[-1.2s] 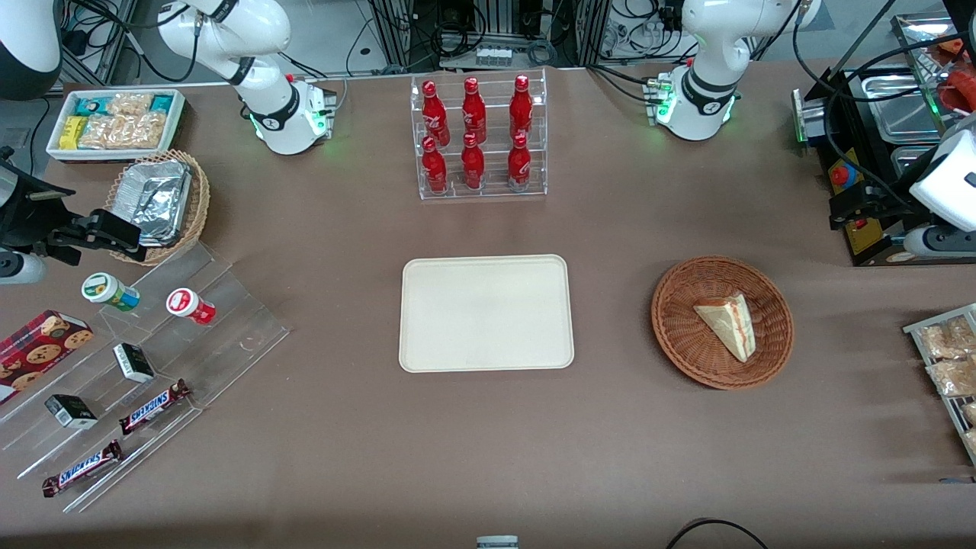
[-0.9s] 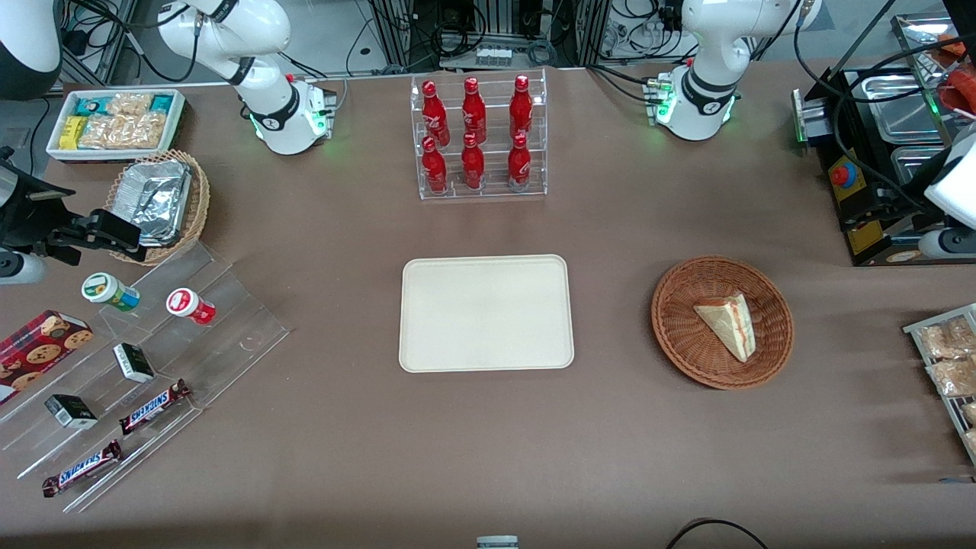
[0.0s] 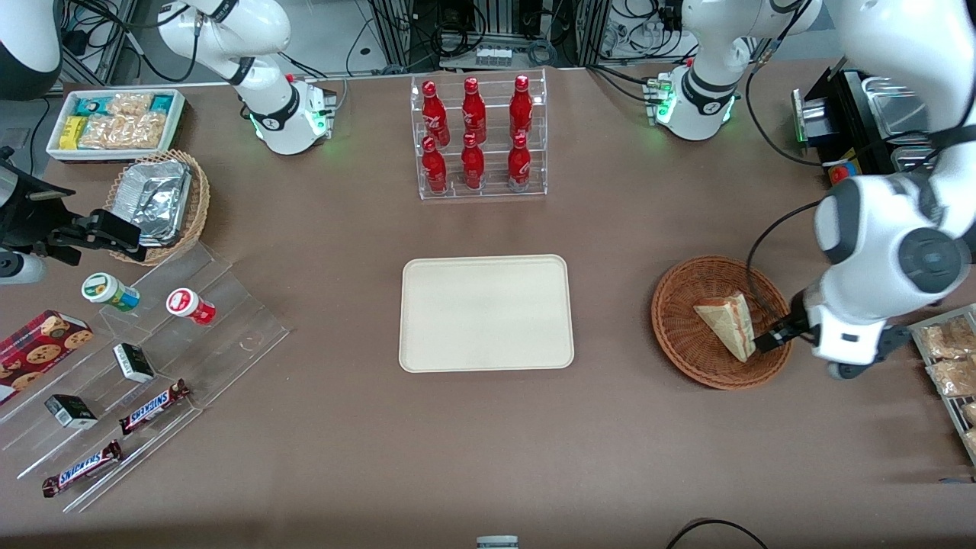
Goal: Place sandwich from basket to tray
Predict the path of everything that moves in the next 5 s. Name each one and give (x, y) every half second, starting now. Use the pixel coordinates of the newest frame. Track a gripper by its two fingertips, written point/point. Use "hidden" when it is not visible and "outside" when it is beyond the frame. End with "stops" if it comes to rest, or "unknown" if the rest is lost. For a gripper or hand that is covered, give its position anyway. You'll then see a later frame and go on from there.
triangular sandwich: (730, 323) (730, 323) (730, 323) (731, 323) (731, 321) (683, 318) (580, 323) (504, 329) (493, 329) (489, 325) (484, 321)
gripper: (762, 342)/(800, 315) (720, 336)/(752, 309) (720, 319)/(751, 294) (718, 316)/(743, 294) (728, 313)/(737, 305) (691, 297)/(698, 293) (571, 289)/(579, 287) (498, 298)/(505, 297) (490, 302)/(497, 301) (483, 295)/(492, 294) (477, 301)/(500, 296)

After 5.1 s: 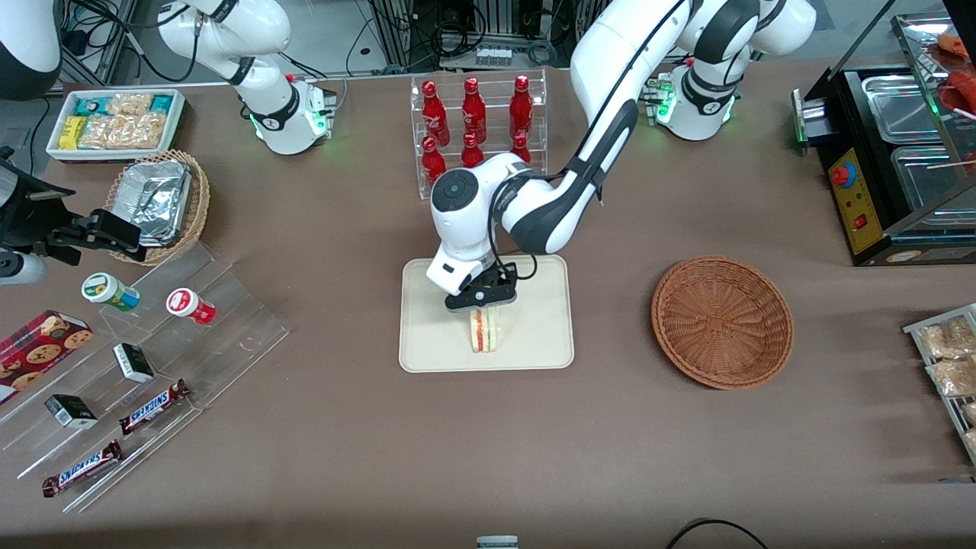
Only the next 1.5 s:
gripper: (472, 302)/(501, 297) (500, 301)/(547, 286) (621, 284)/(677, 266) (741, 256)/(805, 246)

